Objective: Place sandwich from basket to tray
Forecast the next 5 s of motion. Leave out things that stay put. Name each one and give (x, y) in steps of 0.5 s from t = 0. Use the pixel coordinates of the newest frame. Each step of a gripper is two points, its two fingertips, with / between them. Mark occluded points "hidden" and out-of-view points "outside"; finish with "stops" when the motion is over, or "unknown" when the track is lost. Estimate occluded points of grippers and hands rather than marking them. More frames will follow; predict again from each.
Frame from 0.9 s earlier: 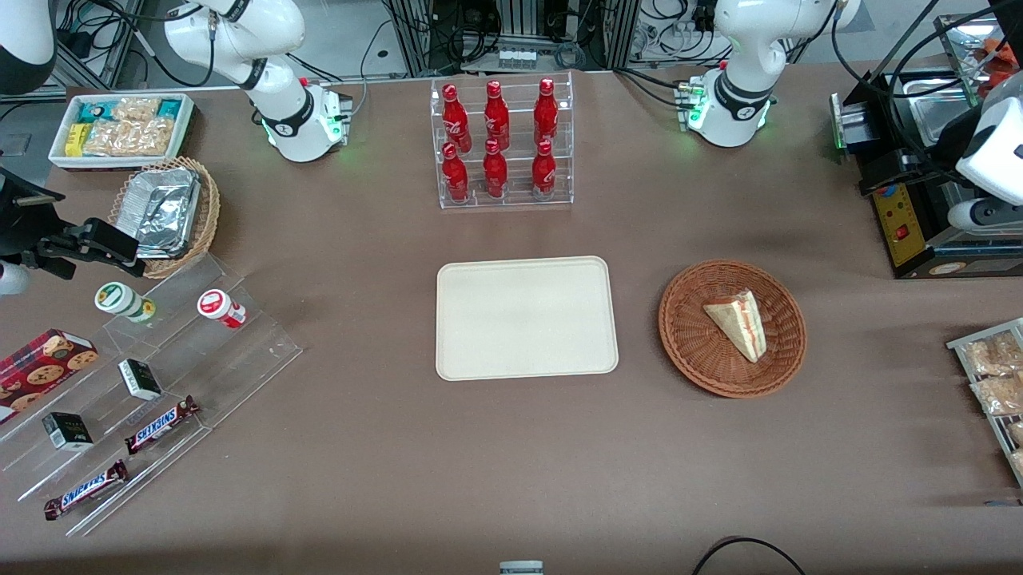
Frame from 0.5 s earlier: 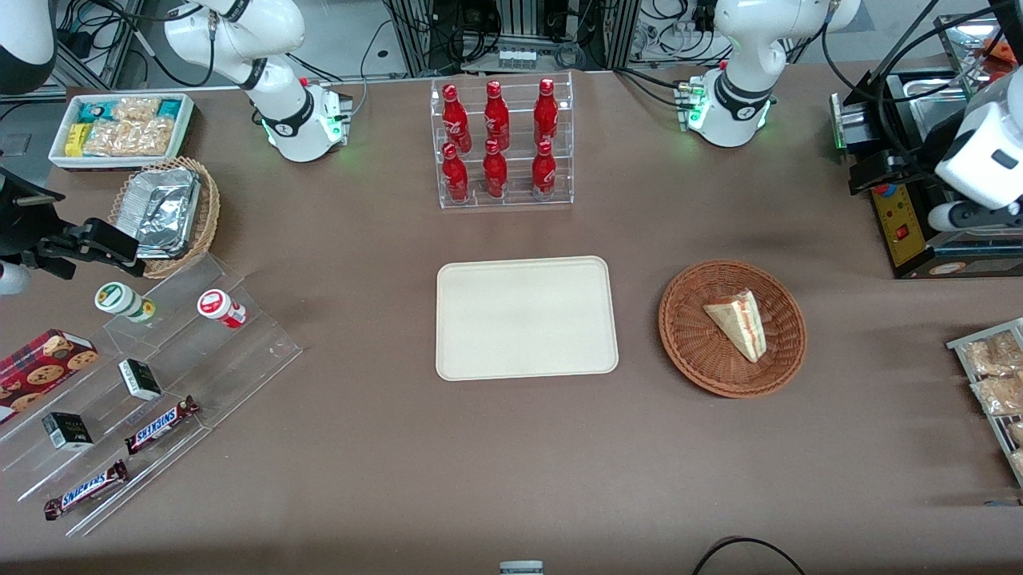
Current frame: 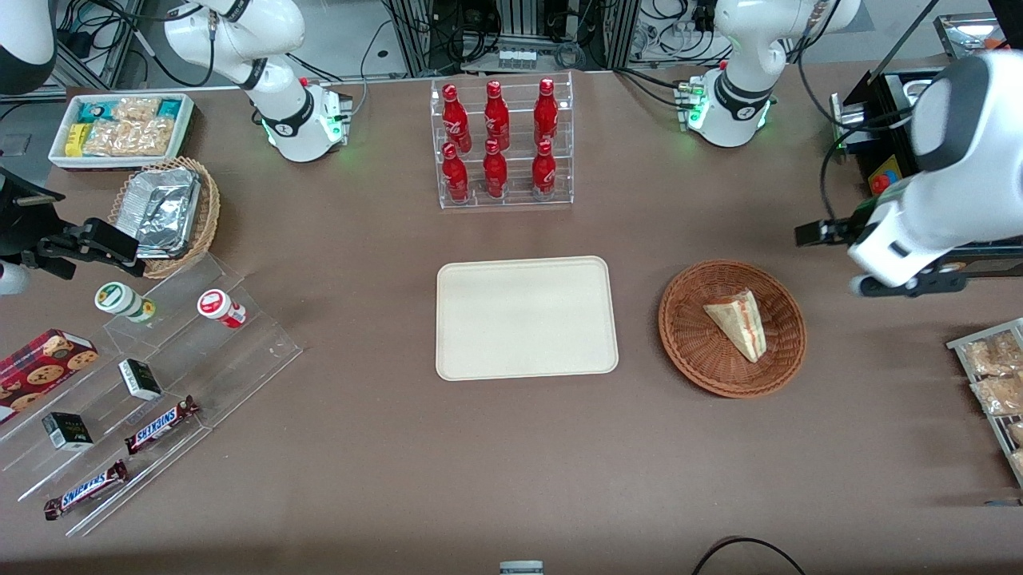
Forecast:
triangular sandwich: (739, 323) (739, 323) (739, 323) (739, 323) (739, 323) (738, 317) (695, 314) (617, 317) (569, 321) (539, 326) (529, 327)
gripper: (803, 241)/(861, 236) (764, 277)/(814, 273) (741, 299)/(783, 284) (728, 319)/(762, 295) (725, 316)/(749, 298) (739, 302)/(748, 295) (699, 285)/(706, 283) (617, 292)/(624, 291) (541, 291)/(547, 290) (526, 306)/(532, 304) (519, 310)/(535, 306)

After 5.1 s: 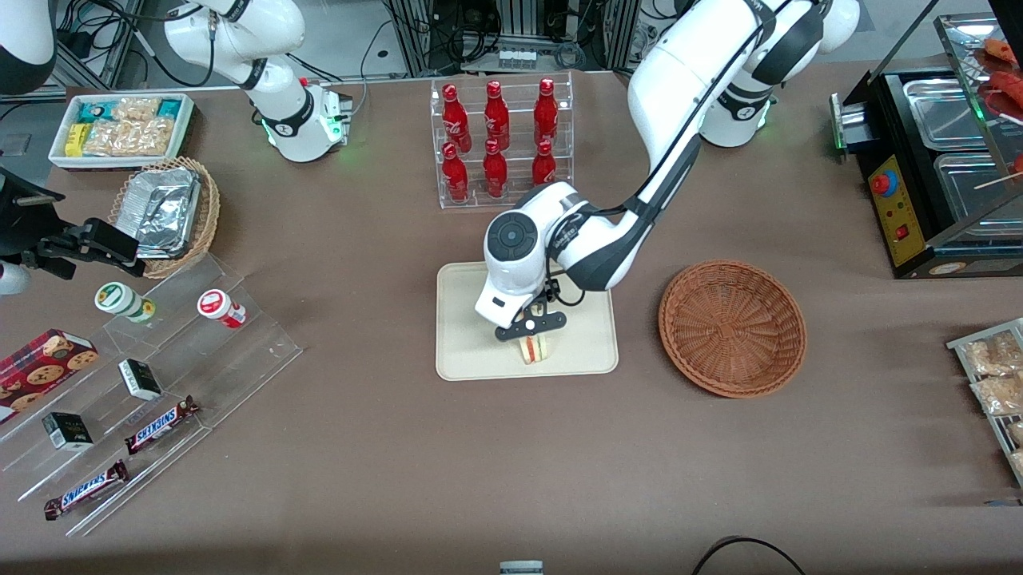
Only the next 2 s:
gripper: (512, 313)/(538, 307) (523, 307)/(569, 297) (603, 323)/(653, 313) (675, 315)/(728, 308) (736, 277)/(793, 274)

